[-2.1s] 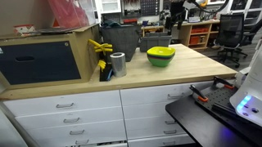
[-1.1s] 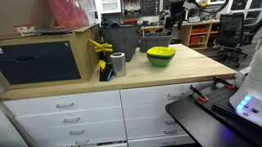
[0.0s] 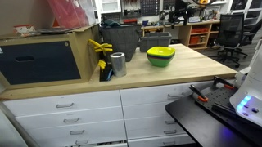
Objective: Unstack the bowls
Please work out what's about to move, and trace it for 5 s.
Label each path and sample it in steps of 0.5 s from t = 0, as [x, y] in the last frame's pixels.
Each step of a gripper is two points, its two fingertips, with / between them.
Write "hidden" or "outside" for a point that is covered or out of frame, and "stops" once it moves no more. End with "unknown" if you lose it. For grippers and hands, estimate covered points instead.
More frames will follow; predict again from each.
yellow bowl: [161, 53] [161, 53] [161, 53] [161, 53] [161, 53] [161, 53] [162, 53] [160, 51] [157, 48] [156, 37] [167, 27]
dark green bowl: [161, 55] [161, 55] [161, 55] [161, 55] [161, 55] [161, 55] [162, 55] [159, 55] [156, 54] stops
dark blue bowl: [161, 56] [161, 56] [161, 56] [161, 56] [161, 56] [161, 56] [162, 56] [159, 56] [156, 55] stops
pink bowl: [161, 57] [161, 57] [161, 57] [161, 57] [161, 57] [161, 57] [161, 58] [159, 57] [156, 56] stops
gripper: [184, 26]/[173, 28] [182, 29]/[171, 32] [183, 35]/[172, 38] [185, 39]/[174, 42] [186, 43]/[175, 46] [183, 47]/[173, 50] [176, 51]/[172, 52] [172, 48]/[171, 48] [169, 41]/[169, 42] [168, 30]/[167, 30] [180, 19]/[179, 19]

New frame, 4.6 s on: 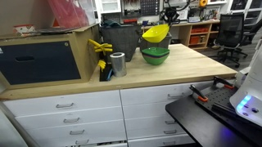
yellow bowl: [156, 34] [170, 25] [185, 26] [189, 32] [186, 37] [184, 43] [184, 46] [185, 48] [183, 50] stops
gripper: [169, 27]/[169, 27] [183, 18]/[182, 18] [199, 19]/[198, 19] [204, 26]/[203, 26] [198, 33]/[197, 33] [196, 39]/[196, 39] [196, 42]/[195, 42] [196, 44]/[196, 44] [195, 47]/[194, 46] [193, 44]/[186, 43] [190, 33]/[178, 33]

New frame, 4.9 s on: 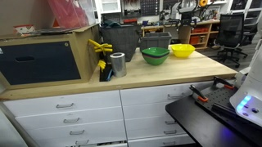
dark green bowl: [156, 54] [156, 54] [156, 54] [156, 54] [156, 54] [156, 54] [156, 54] [156, 54] [156, 53] [153, 48] [150, 39]
gripper: [190, 34]/[179, 34] [187, 31]/[175, 32] [182, 33]/[170, 35] [179, 38]/[167, 39] [177, 43]/[166, 45] [176, 47]/[165, 48] [173, 51]/[167, 52] [170, 52]/[169, 52] [170, 49]/[169, 50] [166, 43]/[166, 43] [163, 33]/[162, 33]

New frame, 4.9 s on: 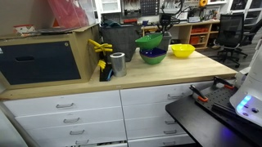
dark green bowl: [149, 42] [153, 32] [163, 24] [178, 28] [193, 33] [199, 40] [200, 49] [201, 53] [202, 57] [202, 60] [202, 60]
gripper: [163, 36]/[162, 36] [167, 26]/[167, 26] [179, 18]/[178, 18] [192, 19]/[192, 19] [210, 24]/[210, 24] [221, 35]/[221, 35] [218, 44]/[218, 44] [218, 50]/[217, 50] [219, 52]/[217, 52] [224, 47]/[213, 47] [214, 27]/[199, 30]

